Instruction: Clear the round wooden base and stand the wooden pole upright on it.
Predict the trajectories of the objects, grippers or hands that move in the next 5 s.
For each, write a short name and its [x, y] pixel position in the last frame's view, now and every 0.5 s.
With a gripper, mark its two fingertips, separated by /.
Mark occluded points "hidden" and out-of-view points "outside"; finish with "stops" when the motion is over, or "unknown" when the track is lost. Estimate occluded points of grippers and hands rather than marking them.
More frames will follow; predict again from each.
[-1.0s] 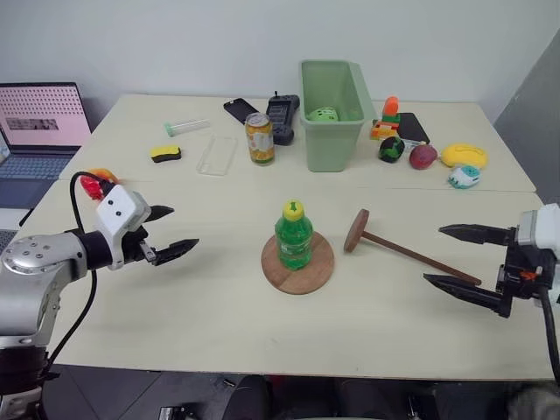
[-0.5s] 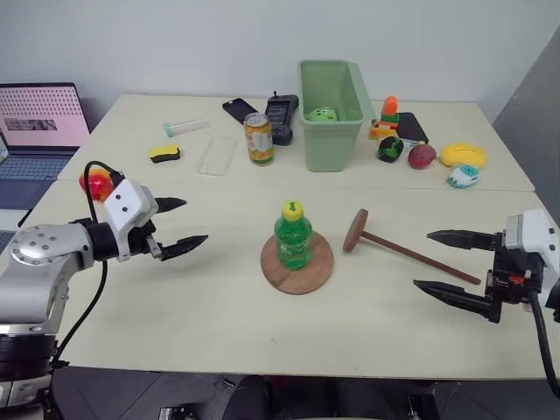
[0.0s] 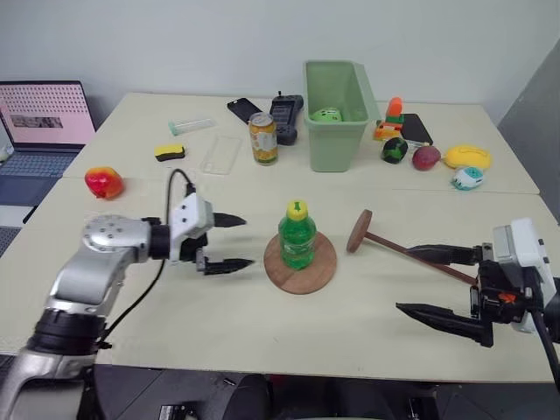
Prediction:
green bottle with yellow cap: [294, 236] [294, 236] [295, 234] [254, 219] [147, 189] [124, 187] [123, 192] stops
left gripper: [247, 222]/[255, 262] [287, 227]/[294, 263] [299, 228]/[307, 259] [257, 218]/[271, 238] [145, 193]/[173, 197] [116, 198]/[154, 199] [107, 220]/[152, 220] [207, 229]/[236, 259] [294, 248]/[296, 298] [311, 249]/[313, 301] [323, 253]/[325, 305]
right gripper: [405, 251]/[396, 304] [387, 254]/[377, 305] [379, 253]/[369, 304] [364, 242]/[354, 295] [339, 218]/[330, 272] [334, 217]/[324, 269] [337, 221]/[326, 270] [408, 216]/[385, 256] [406, 229]/[388, 265] [399, 230]/[389, 260] [393, 234]/[390, 254]

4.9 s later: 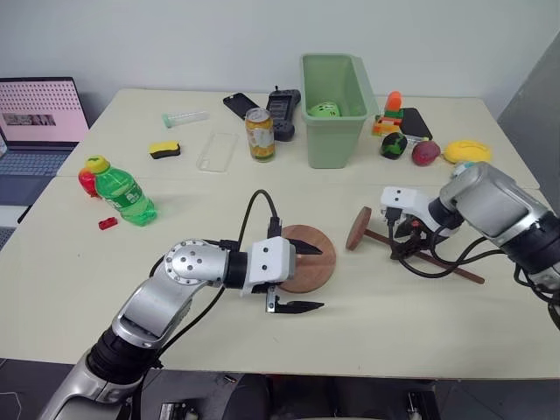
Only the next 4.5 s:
wooden pole with round disc: [396, 245] [398, 240] [352, 133] [314, 143] [295, 167] [292, 176] [289, 181] [290, 183] [296, 183] [298, 181]
left gripper: [323, 253]/[325, 304] [324, 255]/[326, 307] [265, 239]/[272, 283] [248, 235]/[254, 278] [245, 239]/[250, 282] [245, 240]/[249, 283] [247, 240]/[251, 283] [248, 240]/[253, 282] [249, 239]/[254, 281] [255, 235]/[261, 278]
right gripper: [394, 234]/[390, 257] [391, 234]/[388, 243] [330, 159]/[326, 170] [292, 165]/[288, 175] [279, 185]/[274, 194] [277, 191]/[272, 200] [275, 196]/[270, 205] [276, 197]/[272, 205] [285, 200]/[278, 212] [295, 217]/[278, 241]

